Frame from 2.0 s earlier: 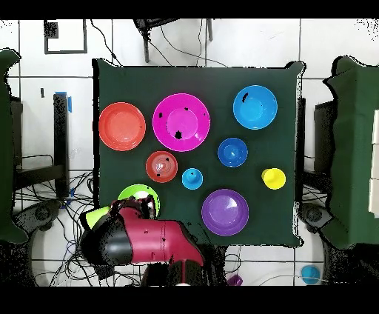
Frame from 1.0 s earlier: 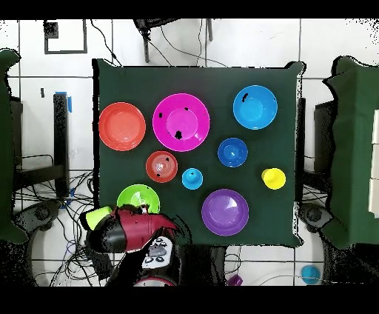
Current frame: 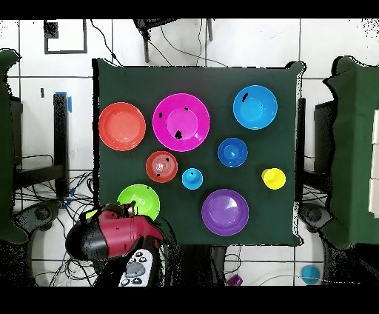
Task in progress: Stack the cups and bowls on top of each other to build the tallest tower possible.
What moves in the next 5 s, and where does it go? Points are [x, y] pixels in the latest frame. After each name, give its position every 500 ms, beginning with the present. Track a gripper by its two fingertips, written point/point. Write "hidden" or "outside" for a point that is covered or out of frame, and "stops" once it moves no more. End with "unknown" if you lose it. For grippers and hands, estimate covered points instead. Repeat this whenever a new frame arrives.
gripper: [121, 202]/[133, 201] [124, 206]/[135, 205] [124, 209]/[135, 208] [122, 206]/[133, 205] [118, 201]/[130, 200] [113, 201]/[124, 200] [114, 201]/[124, 200] [116, 200]/[126, 199] [121, 198]/[122, 198] [121, 197]/[123, 197] [121, 194]/[122, 194]

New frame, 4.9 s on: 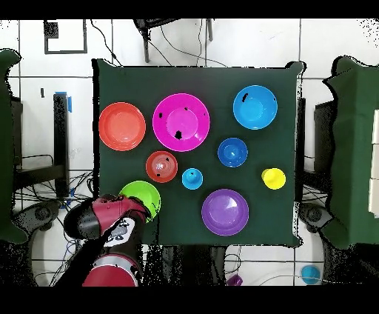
green bowl: [140, 202] [142, 196] [144, 190] [146, 186] [147, 185] [149, 183] [149, 180] [149, 180] [147, 179] [147, 178] [151, 179]
small red bowl: [162, 166] [162, 166] [164, 161] stops
gripper: [121, 195]/[122, 195] [124, 188]/[124, 188] [127, 183]/[127, 183] [126, 181]/[126, 181] [127, 183]/[127, 183] [128, 180]/[128, 180] [127, 177]/[127, 177] stops

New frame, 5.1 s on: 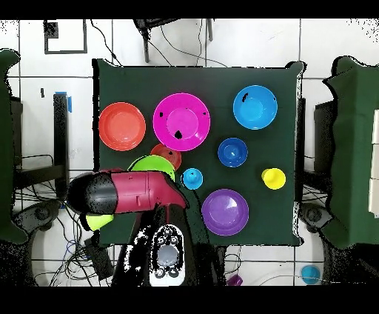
green bowl: [152, 179] [161, 173] [168, 167] [172, 166] [177, 163] [178, 156] [179, 150] [192, 142] [203, 135] [209, 132] [215, 127]
gripper: [133, 175]/[133, 175] [143, 167]/[143, 167] [148, 163]/[148, 163] [153, 161]/[153, 161] [156, 156]/[156, 156] [155, 150]/[155, 150] [160, 144]/[160, 144] [171, 138]/[171, 138] [180, 133]/[180, 133] [190, 131]/[190, 131] [198, 127]/[198, 127]

